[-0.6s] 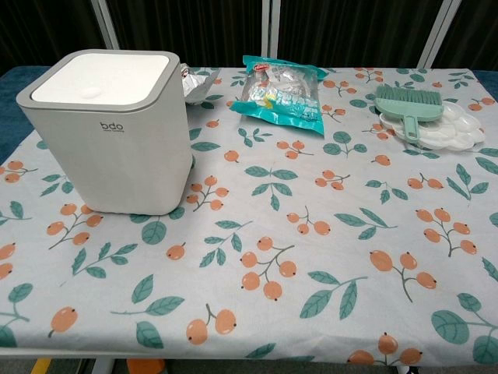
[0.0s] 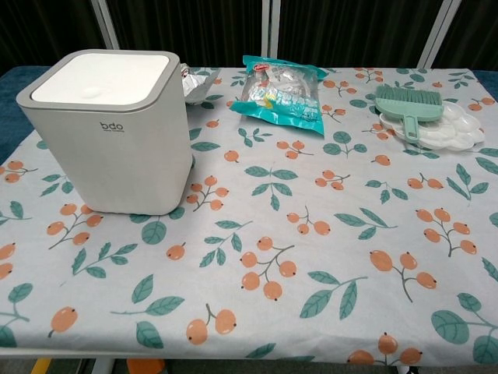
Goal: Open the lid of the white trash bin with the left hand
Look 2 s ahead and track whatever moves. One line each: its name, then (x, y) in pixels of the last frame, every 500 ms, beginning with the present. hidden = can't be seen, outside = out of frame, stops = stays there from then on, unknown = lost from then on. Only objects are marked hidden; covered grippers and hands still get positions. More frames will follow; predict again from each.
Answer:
white trash bin lid: (103, 78) (103, 78) (116, 79) (95, 33) (119, 39)

